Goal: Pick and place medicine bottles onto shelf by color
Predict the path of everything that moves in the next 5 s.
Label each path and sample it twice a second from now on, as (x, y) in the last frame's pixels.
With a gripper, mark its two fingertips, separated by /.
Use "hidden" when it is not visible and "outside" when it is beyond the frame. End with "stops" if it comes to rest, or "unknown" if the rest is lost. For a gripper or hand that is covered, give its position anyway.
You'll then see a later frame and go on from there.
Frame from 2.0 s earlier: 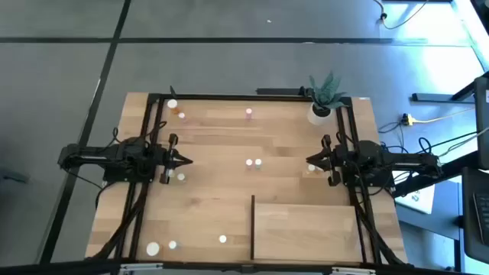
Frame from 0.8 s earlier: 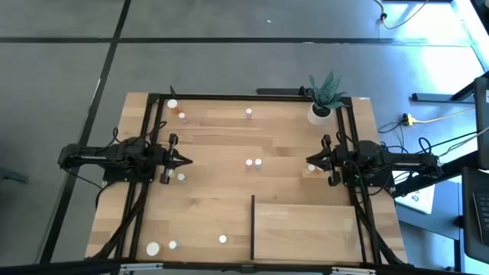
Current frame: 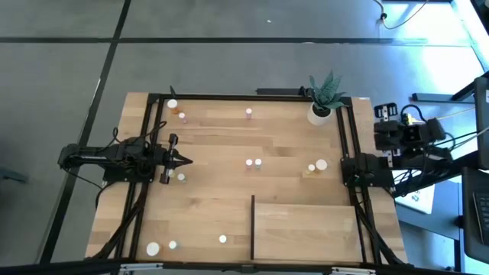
robot's left gripper: (193, 163)/(193, 163) (193, 163)/(193, 163) (193, 163)/(193, 163) (193, 163)/(193, 163) (193, 160)/(193, 160) (194, 156)/(194, 156) (194, 154)/(194, 154) (202, 148)/(202, 148) (211, 142)/(211, 142) (222, 137)/(222, 137) (228, 139)/(228, 139)
robot's right gripper: (370, 134)/(369, 130) (311, 138)/(310, 136) (301, 135)/(300, 133) (295, 133)/(295, 130) (287, 134)/(287, 132) (283, 140)/(283, 132) (290, 147)/(289, 137) (299, 151)/(300, 142) (306, 158)/(307, 148) (312, 162)/(314, 153) (312, 162)/(313, 153)

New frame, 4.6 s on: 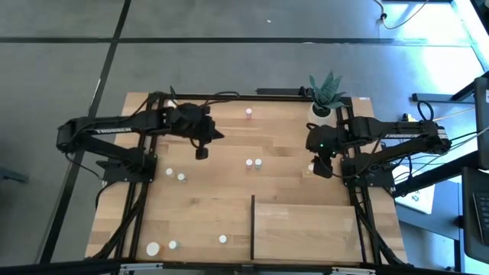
robot's right gripper: (312, 162)/(314, 153) (312, 162)/(313, 153) (311, 162)/(313, 153) (310, 161)/(313, 153) (309, 162)/(312, 154) (307, 166)/(311, 150) (318, 167)/(321, 151) (322, 170)/(325, 154) stops

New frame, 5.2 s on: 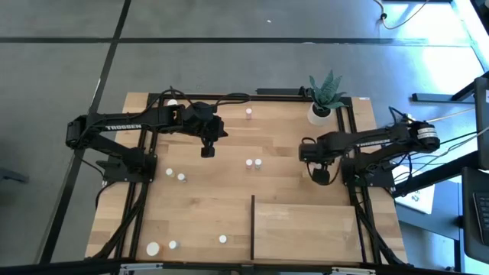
robot's left gripper: (228, 136)/(228, 136) (228, 136)/(228, 136) (228, 136)/(228, 136) (228, 136)/(228, 136) (228, 136)/(228, 136) (228, 136)/(228, 136) (228, 136)/(228, 136) (228, 136)/(228, 136) (232, 147)/(232, 147) (234, 175)/(234, 175) (231, 194)/(231, 194)
robot's right gripper: (319, 172)/(322, 156) (320, 172)/(323, 157) (320, 170)/(322, 160) (320, 169)/(322, 160) (319, 167)/(321, 158) (328, 160)/(333, 151) (327, 166)/(332, 157) (328, 171)/(333, 162) (335, 186)/(341, 177) (340, 206)/(346, 197) (344, 229)/(349, 219)

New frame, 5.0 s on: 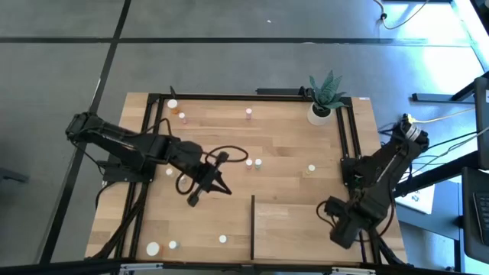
robot's right gripper: (344, 229)/(349, 219) (344, 244)/(348, 234) (343, 250)/(346, 240) (345, 252)/(349, 241) stops

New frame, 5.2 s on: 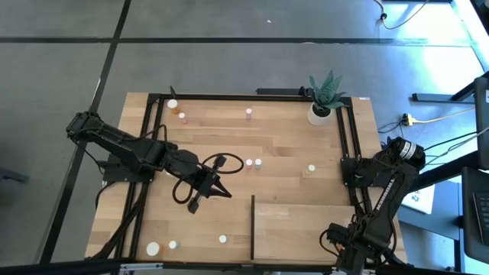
robot's left gripper: (231, 197)/(231, 197) (231, 197)/(231, 197) (231, 197)/(231, 197) (227, 183)/(227, 183) (215, 162)/(215, 162) (215, 153)/(215, 153) (217, 157)/(217, 157) stops
robot's right gripper: (348, 254)/(353, 240) (346, 248)/(350, 235) (327, 231)/(334, 217) (306, 203)/(313, 191) (291, 189)/(295, 175) (298, 172)/(304, 162) (307, 168)/(315, 160) stops

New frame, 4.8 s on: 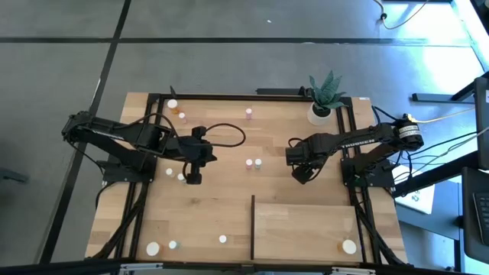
robot's left gripper: (217, 159)/(217, 159) (217, 159)/(217, 159) (217, 159)/(217, 159) (217, 159)/(217, 159) (217, 159)/(217, 159) (216, 162)/(216, 162) (218, 177)/(218, 177) (226, 202)/(226, 202) (224, 211)/(224, 211) stops
robot's right gripper: (308, 171)/(315, 163) (310, 172)/(316, 165) (309, 173)/(316, 166) (310, 171)/(314, 166) (306, 170)/(310, 165) (306, 188)/(310, 182) (320, 220)/(323, 213) (323, 240)/(325, 233) (323, 246)/(325, 238) (324, 248)/(325, 240) (326, 248)/(327, 240)

